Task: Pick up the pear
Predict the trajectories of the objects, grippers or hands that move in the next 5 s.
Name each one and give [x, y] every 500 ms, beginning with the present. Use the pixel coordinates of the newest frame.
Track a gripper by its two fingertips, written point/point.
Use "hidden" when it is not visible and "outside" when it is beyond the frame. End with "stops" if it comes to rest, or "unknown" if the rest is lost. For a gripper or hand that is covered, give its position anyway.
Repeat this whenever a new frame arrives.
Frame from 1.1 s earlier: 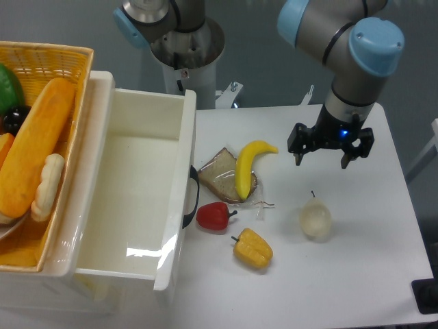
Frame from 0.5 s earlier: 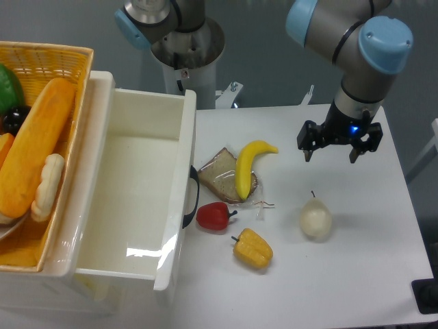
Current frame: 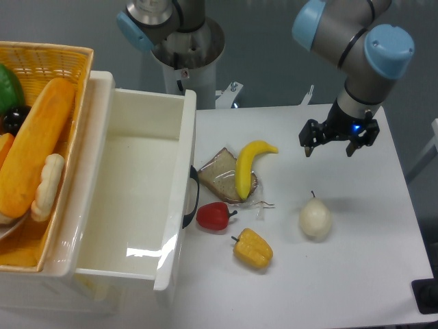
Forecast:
pale pear: [315, 219] [315, 219] [315, 219] [315, 219] [315, 219] [315, 219] [315, 219] [315, 219] [315, 219] [319, 218] [325, 215]
gripper: [346, 153]/[308, 153] [359, 167]/[325, 172] [355, 193]/[324, 204] [341, 206]/[309, 216] [338, 209]/[306, 219] [333, 212]/[301, 221] [332, 213]/[300, 221] [331, 214]/[299, 221] [327, 216]/[302, 222] [327, 218]/[309, 223] [334, 216]/[313, 217]

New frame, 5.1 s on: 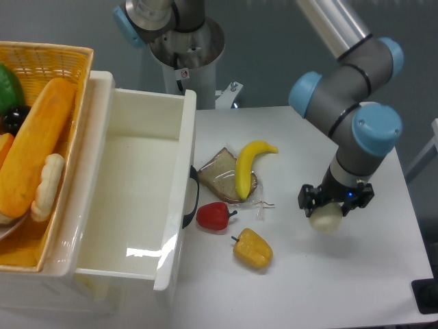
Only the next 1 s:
pale pear: [326, 214] [320, 199] [317, 191]
gripper: [336, 214]/[314, 214] [333, 199]/[310, 195] [325, 189]/[303, 185]

